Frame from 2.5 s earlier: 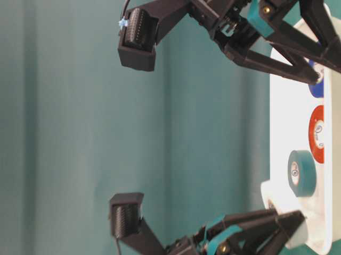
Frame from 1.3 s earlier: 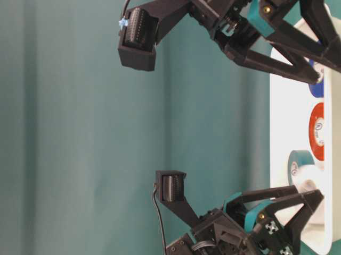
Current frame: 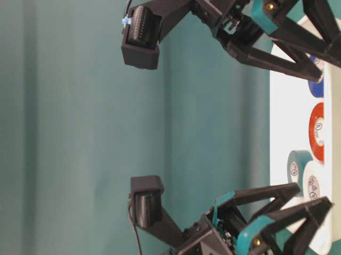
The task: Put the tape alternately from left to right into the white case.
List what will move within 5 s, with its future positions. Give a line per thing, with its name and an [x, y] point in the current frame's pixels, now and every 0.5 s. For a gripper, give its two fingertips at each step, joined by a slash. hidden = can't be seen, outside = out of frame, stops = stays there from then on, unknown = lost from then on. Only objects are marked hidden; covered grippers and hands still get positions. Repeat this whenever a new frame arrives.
left gripper: [299, 187]/[332, 202] [328, 205]/[340, 230] [338, 212]/[340, 240] [339, 212]/[340, 241] [339, 211]/[340, 240] [339, 211]/[340, 240] [339, 210]/[340, 239] [340, 209]/[340, 237] [340, 208]/[340, 235] stops
right gripper: [322, 78]/[340, 67] [320, 79]/[340, 69] [320, 80]/[340, 70] [322, 79]/[340, 68] [334, 63]/[340, 41] outside outside outside outside outside outside

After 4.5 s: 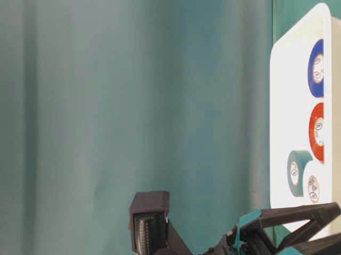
yellow tape roll: hidden hidden hidden hidden hidden [295, 13] [287, 36] [278, 67] [283, 72] [286, 73] [293, 75]
left gripper: [340, 207]/[340, 235] [340, 207]/[340, 234] [340, 207]/[340, 235] [340, 208]/[340, 235] [340, 208]/[340, 235] [340, 209]/[340, 237] [340, 211]/[340, 239] [340, 213]/[340, 241] [340, 215]/[340, 244] stops
right gripper: outside outside outside outside outside [278, 14]/[289, 6] [273, 38]/[282, 32] [269, 68]/[274, 66] [275, 72]/[279, 70] [279, 74]/[283, 71] [281, 75]/[285, 72]

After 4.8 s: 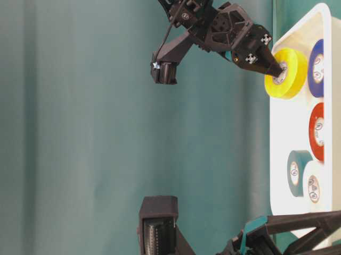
yellow tape roll: [286, 73] [303, 76] stops
left gripper: [340, 215]/[340, 244] [340, 215]/[340, 244] [340, 215]/[340, 244] [340, 214]/[340, 244] [340, 211]/[340, 238] [340, 207]/[340, 229] [340, 174]/[340, 179] [340, 157]/[340, 157] [340, 143]/[340, 144] [340, 146]/[340, 149] [340, 149]/[340, 151]
right gripper: [279, 74]/[283, 72] [283, 76]/[288, 72] [271, 69]/[276, 64] [266, 53]/[281, 43] [272, 39]/[295, 24] [283, 29]/[308, 10] [291, 22]/[315, 2] [298, 16]/[323, 0] [300, 14]/[326, 0] stops

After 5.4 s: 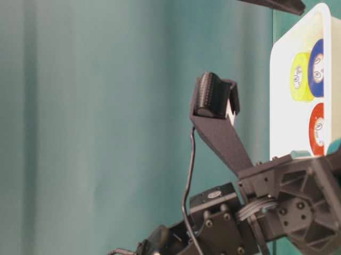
black tape roll: hidden hidden hidden hidden hidden hidden [313, 122] [283, 122] [277, 124] [279, 126] [284, 127]
left gripper: [340, 154]/[340, 157] [340, 155]/[340, 159] [340, 156]/[340, 162] [340, 154]/[340, 159] [340, 147]/[340, 150] [335, 146]/[336, 148] [305, 129]/[313, 129] [273, 126]/[280, 125] [268, 126]/[274, 126] [270, 127]/[276, 128] [273, 128]/[279, 130]

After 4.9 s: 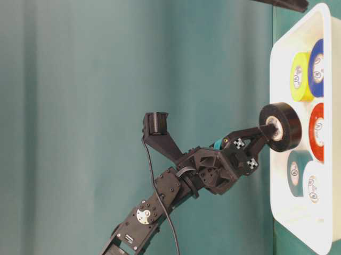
black tape roll: [280, 127] [297, 127] [304, 126] stops
left gripper: [272, 127]/[278, 129] [279, 132]/[284, 133] [266, 141]/[284, 142] [274, 148]/[301, 154] [301, 161]/[332, 171] [302, 167]/[334, 179] [290, 184]/[319, 199] [275, 202]/[301, 219] [261, 212]/[284, 230] [258, 226]/[281, 246] [253, 240]/[275, 254]

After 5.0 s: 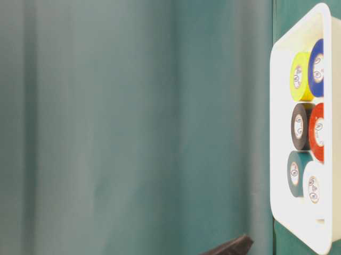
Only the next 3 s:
left gripper: [253, 240]/[274, 254] [234, 253]/[256, 254] outside outside outside outside outside

